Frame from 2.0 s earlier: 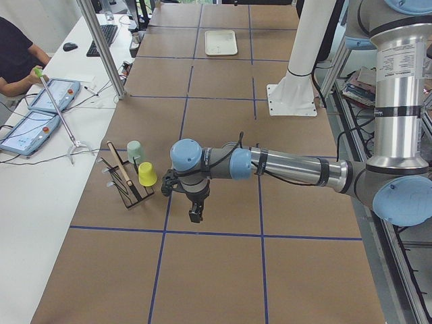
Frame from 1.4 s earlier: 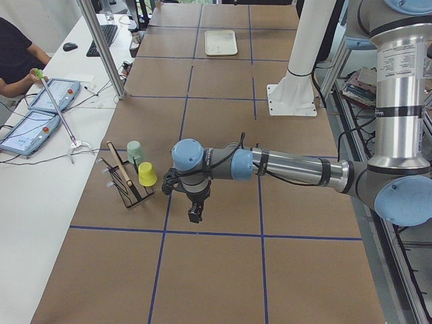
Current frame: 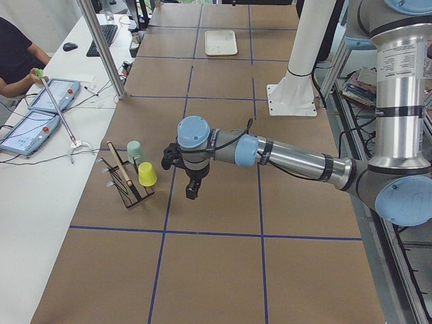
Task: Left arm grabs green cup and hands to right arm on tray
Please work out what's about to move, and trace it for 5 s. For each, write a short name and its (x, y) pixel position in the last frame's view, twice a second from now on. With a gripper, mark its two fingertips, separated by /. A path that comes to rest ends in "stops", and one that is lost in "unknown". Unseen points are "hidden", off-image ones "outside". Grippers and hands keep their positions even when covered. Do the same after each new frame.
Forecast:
pale green cup: (135, 152) (135, 152) (135, 152) (135, 152) (135, 152) (135, 152) (135, 152) (135, 152) (135, 151) (135, 146) (135, 140)
robot's left gripper: (195, 197)/(203, 176) (185, 165)/(195, 148) (168, 153)/(181, 139) (152, 150)/(165, 138) (136, 147)/(151, 137) (131, 149)/(144, 138) (128, 152)/(141, 141) (130, 154)/(143, 143) (129, 154)/(142, 144) (129, 152)/(138, 144) (129, 141)/(139, 133)

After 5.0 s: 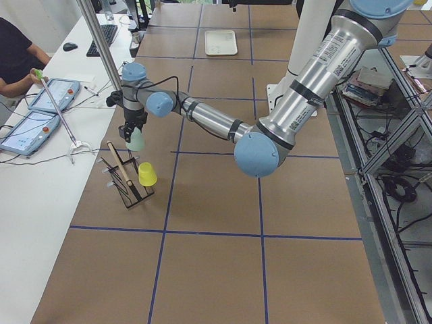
pale green cup: (135, 140) (150, 123) (161, 112) hidden hidden hidden hidden (210, 61) (216, 51) (218, 47) (224, 44)
robot's left gripper: (130, 139)/(140, 131) (140, 126)/(149, 117) (166, 111)/(170, 100) (190, 94)/(190, 83) (205, 80)/(201, 68) (208, 73)/(202, 61) (209, 73)/(200, 64) (220, 67)/(210, 60) (222, 57)/(210, 54) (224, 51)/(211, 50) (232, 49)/(220, 48)
robot's right gripper: (234, 13)/(231, 9) (232, 13)/(229, 10) (227, 17)/(223, 14) (220, 26)/(218, 25) (218, 33)/(217, 33) (218, 40)/(218, 42) (220, 36)/(222, 43) (221, 28)/(223, 41) (217, 25)/(219, 40) stops

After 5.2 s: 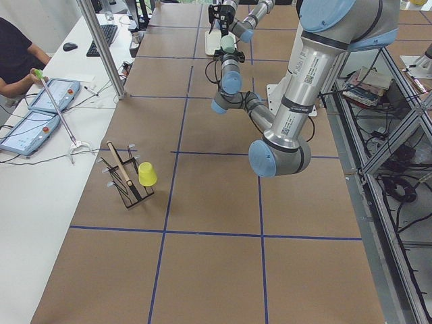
pale green cup: (227, 44) (230, 44) (232, 44) (232, 44) (232, 44) (229, 44) (227, 44) (221, 39) (216, 33) (210, 27) (211, 28)
robot's left gripper: (234, 49)/(222, 48) (237, 50)/(225, 49) (239, 49)/(226, 48) (239, 49)/(226, 48) (241, 50)/(225, 49) (242, 51)/(224, 49) (240, 54)/(223, 52) (238, 57)/(221, 54) (225, 67)/(209, 58) (210, 80)/(199, 65) (201, 90)/(193, 74)
robot's right gripper: (221, 25)/(222, 41) (226, 27)/(227, 43) (229, 31)/(229, 44) (230, 36)/(230, 42) (230, 39)/(230, 40) (230, 39)/(230, 39) (226, 39)/(226, 40) (212, 31)/(212, 32) (202, 21)/(202, 22) (204, 22)/(204, 22) (218, 28)/(218, 28)

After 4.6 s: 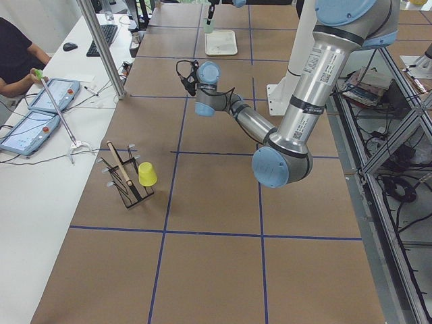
pale green cup: (209, 26) (212, 29) (215, 32) (218, 35) stops
robot's left gripper: (207, 83)/(196, 68) (200, 92)/(192, 76) (196, 99)/(189, 82) (196, 99)/(189, 82) (196, 98)/(189, 81) (195, 103)/(188, 86) (194, 143)/(193, 124) (191, 184)/(197, 165) (197, 217)/(206, 197) (213, 220)/(218, 196) (213, 213)/(217, 190)
robot's right gripper: (207, 25)/(207, 25) (220, 29)/(220, 28) (221, 32)/(220, 32) (218, 37)/(218, 37) (219, 38)/(218, 36) (220, 27)/(217, 22) (218, 13)/(217, 9) (221, 8)/(220, 4) (224, 5)/outside (224, 3)/outside (226, 2)/outside

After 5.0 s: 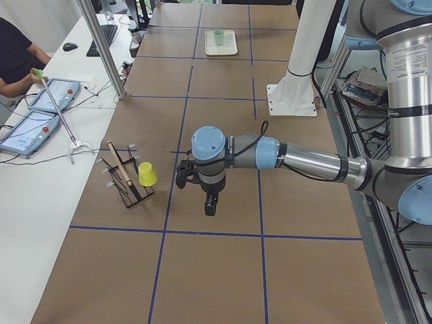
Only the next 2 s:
robot's left gripper: (212, 212)/(217, 189) (212, 212)/(217, 189) (207, 215)/(212, 192) (207, 222)/(212, 198) (207, 221)/(212, 197)

